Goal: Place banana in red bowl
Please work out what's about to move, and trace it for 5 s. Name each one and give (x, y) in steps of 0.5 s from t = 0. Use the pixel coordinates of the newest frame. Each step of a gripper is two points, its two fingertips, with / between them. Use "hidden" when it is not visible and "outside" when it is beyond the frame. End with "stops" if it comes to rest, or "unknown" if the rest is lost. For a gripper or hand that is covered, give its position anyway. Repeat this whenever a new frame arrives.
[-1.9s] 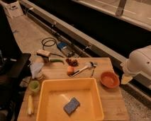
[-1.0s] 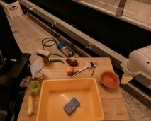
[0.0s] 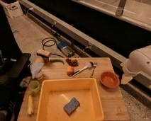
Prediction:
robot's right gripper: (123, 82)/(121, 65) (122, 82)/(119, 65) (107, 84)/(100, 68) (98, 90)/(86, 75) (100, 87)/(89, 72) (95, 79)/(82, 66) (77, 75)/(61, 66) (72, 76)/(56, 67) (68, 73)/(52, 65) (54, 75)/(38, 68) (49, 76)/(31, 71)

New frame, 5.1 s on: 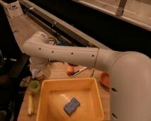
robot's right gripper: (49, 76)/(31, 71) (47, 78)/(29, 74) (40, 83)/(21, 82) (35, 87)/(15, 88) (34, 87)/(15, 88) (31, 92)/(12, 93) (33, 99)/(14, 99) (34, 101)/(15, 100) (37, 103)/(19, 102) (38, 105)/(21, 104) (33, 105)/(26, 105)

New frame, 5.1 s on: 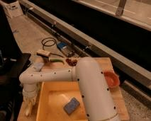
yellow banana: (29, 107) (28, 105) (25, 96) (37, 86) (43, 84) (48, 83) (59, 74) (73, 70) (82, 68) (85, 67) (96, 65)
robot's right gripper: (32, 105)/(27, 105) (29, 103)/(28, 103) (26, 93)/(25, 93) (39, 82)/(38, 82) (51, 80)/(50, 79) (51, 80)/(50, 79) (61, 73)/(60, 72) (78, 66)/(77, 65) (83, 65)/(82, 65) (85, 64)/(85, 64) (102, 64)/(101, 63)

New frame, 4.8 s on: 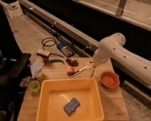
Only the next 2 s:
yellow banana: (92, 65) (101, 65) (102, 65) (106, 70) (111, 74)
robot's right gripper: (95, 64)/(95, 63) (103, 64)/(102, 63) (104, 65)/(103, 64) (111, 72)/(110, 67) (114, 79)/(111, 67)

